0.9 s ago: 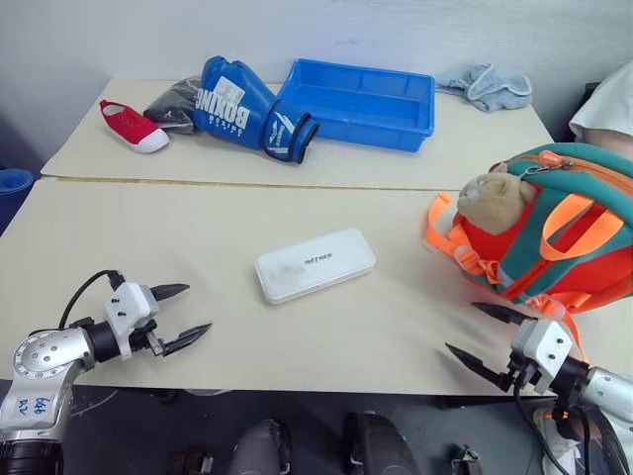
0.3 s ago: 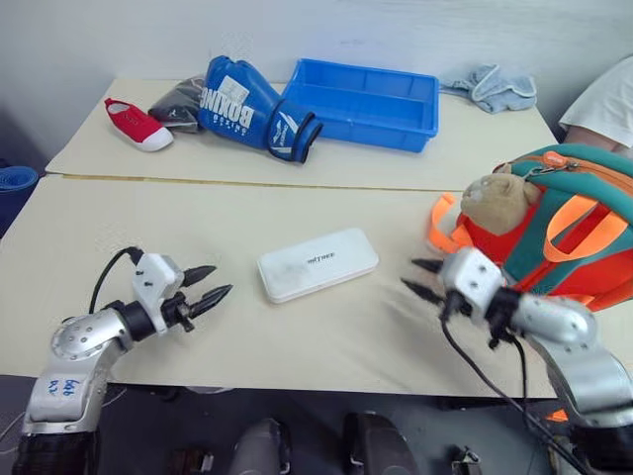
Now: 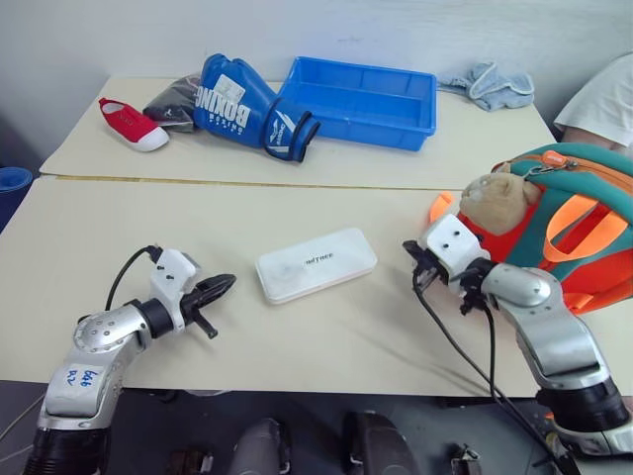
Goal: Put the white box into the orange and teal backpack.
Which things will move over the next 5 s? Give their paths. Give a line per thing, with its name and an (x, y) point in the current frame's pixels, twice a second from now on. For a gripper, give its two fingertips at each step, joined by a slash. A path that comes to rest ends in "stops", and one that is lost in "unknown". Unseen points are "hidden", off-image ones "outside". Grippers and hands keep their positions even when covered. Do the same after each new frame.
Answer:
white box: (315, 265) (315, 265) (320, 275) (335, 293) (349, 305) (353, 305) (342, 303) (342, 306) (337, 280) (315, 262) (266, 225)
orange and teal backpack: (557, 230) (557, 230) (557, 230) (557, 230) (561, 234) (563, 236) (563, 236) (563, 236) (559, 233) (535, 232) (480, 239)
beige plush zipper charm: (494, 202) (494, 202) (494, 202) (494, 202) (502, 205) (506, 206) (506, 206) (506, 206) (501, 204) (474, 211) (419, 235)
left gripper: (234, 276)/(236, 279) (256, 274)/(258, 277) (258, 270)/(260, 273) (252, 282)/(257, 288) (247, 288)/(251, 290) (294, 294)/(296, 290) (314, 302)/(316, 296) (324, 313)/(327, 309) (312, 288)/(315, 295) (287, 270)/(290, 280) (242, 238)/(246, 247)
right gripper: (405, 242)/(403, 245) (378, 243)/(376, 246) (381, 271)/(380, 275) (403, 293)/(402, 296) (424, 308)/(423, 311) (416, 304)/(415, 307) (404, 300)/(403, 303) (418, 319)/(414, 325) (531, 288)/(490, 307) (538, 260)/(485, 281) (480, 272)/(446, 292)

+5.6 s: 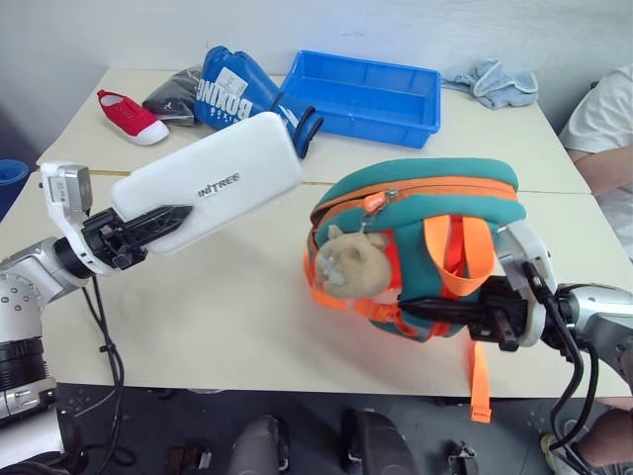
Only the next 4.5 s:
white box: (208, 182) (277, 212) (321, 220) hidden hidden hidden hidden hidden hidden hidden
orange and teal backpack: (413, 246) (419, 249) (435, 243) (444, 236) (433, 237) (435, 230) (432, 228) (429, 235) stops
beige plush zipper charm: (352, 263) (374, 286) (357, 262) (356, 242) (348, 257) (354, 240) (359, 237) (311, 238) (292, 256) (302, 276)
left gripper: (187, 201)/(193, 208) (246, 230)/(251, 239) (290, 220)/(290, 238) (398, 220)/(396, 238) (348, 205)/(341, 246) (333, 213)/(325, 269) (356, 219)/(360, 261) (311, 227)/(312, 253) (290, 248)/(292, 268) (301, 262)/(304, 295)
right gripper: (410, 287)/(398, 305) (420, 288)/(409, 304) (423, 281)/(412, 295) (398, 270)/(386, 283) (395, 271)/(384, 284) (394, 259)/(383, 271) (393, 256)/(382, 268) (412, 261)/(402, 272) (424, 261)/(415, 271) (421, 257)/(412, 266)

